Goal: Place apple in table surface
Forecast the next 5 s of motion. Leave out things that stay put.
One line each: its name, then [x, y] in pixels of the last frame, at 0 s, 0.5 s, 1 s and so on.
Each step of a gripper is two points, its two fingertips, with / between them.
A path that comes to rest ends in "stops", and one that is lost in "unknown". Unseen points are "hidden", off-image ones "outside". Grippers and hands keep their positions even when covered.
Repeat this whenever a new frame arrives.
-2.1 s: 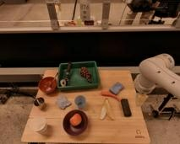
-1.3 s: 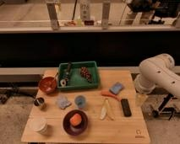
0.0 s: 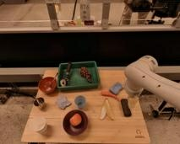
robot's right gripper: [131, 105]/[124, 85] [124, 106]/[114, 87] [117, 108]/[106, 89] [109, 108]/[97, 90] [102, 110]/[88, 92] [96, 112]/[82, 95] [90, 113]/[75, 97] [86, 114]/[71, 99] [84, 114]/[69, 100] [83, 115]/[69, 101] [82, 116]/[68, 103]

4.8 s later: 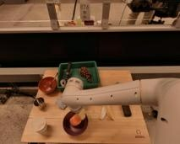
red-orange apple: [76, 120] [76, 120] [76, 120] [76, 120] [76, 120] [73, 122] [73, 121] stops
robot's right gripper: [83, 116]/[68, 102] [82, 117]/[67, 104] [81, 117]/[67, 104] [83, 117]/[68, 104] [81, 115]/[69, 106] [80, 115]/[70, 107] [80, 115]/[70, 109] [81, 118]/[68, 111] [81, 120]/[68, 113] [81, 121]/[67, 113] [81, 122]/[66, 114]

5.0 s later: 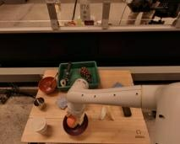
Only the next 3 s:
red-orange apple: [72, 122] [72, 122] [73, 123] [72, 125] [73, 126] [73, 127] [73, 128]
robot's right gripper: [81, 122]/[66, 114] [81, 122]/[66, 115] [81, 123]/[67, 116] [81, 124]/[67, 117] [81, 124]/[66, 117] [83, 129]/[67, 120] [81, 129]/[65, 121]

